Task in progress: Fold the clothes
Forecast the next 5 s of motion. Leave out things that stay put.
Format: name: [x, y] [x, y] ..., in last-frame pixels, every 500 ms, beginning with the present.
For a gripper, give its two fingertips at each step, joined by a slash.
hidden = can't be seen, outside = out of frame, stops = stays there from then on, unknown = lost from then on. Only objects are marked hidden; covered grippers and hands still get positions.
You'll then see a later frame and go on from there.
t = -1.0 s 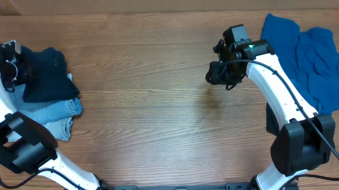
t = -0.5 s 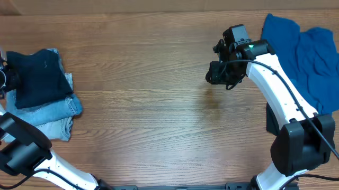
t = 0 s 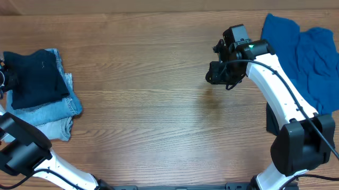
robot's left gripper: [18, 84]/[18, 84] [6, 100]/[28, 83] [29, 68]/[29, 68] [41, 69]/[46, 67] [43, 69]/[45, 68] [42, 70]/[42, 70] [20, 51]/[26, 49] [38, 68]/[44, 65] [41, 70]/[46, 68] [45, 72]/[45, 72] [46, 72]/[46, 72]

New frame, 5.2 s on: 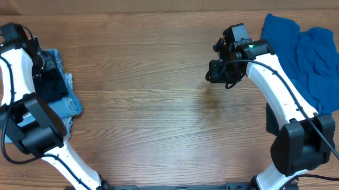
robot's left gripper: [48, 71]/[49, 71] [52, 40]/[52, 40] [113, 46]/[141, 51] [84, 49]/[117, 49] [68, 108]/[101, 102] [70, 108]/[103, 102] [70, 108]/[103, 103] [70, 108]/[103, 103] [70, 108]/[103, 103] [66, 104]/[98, 96] [80, 110]/[108, 105]
robot's right gripper: [208, 81]/[215, 81] [208, 81]/[215, 81] [233, 59]/[259, 63] [256, 60]/[289, 64] [252, 95]/[283, 98] [248, 96]/[277, 100] [251, 111]/[281, 110] [239, 109]/[267, 106] stops

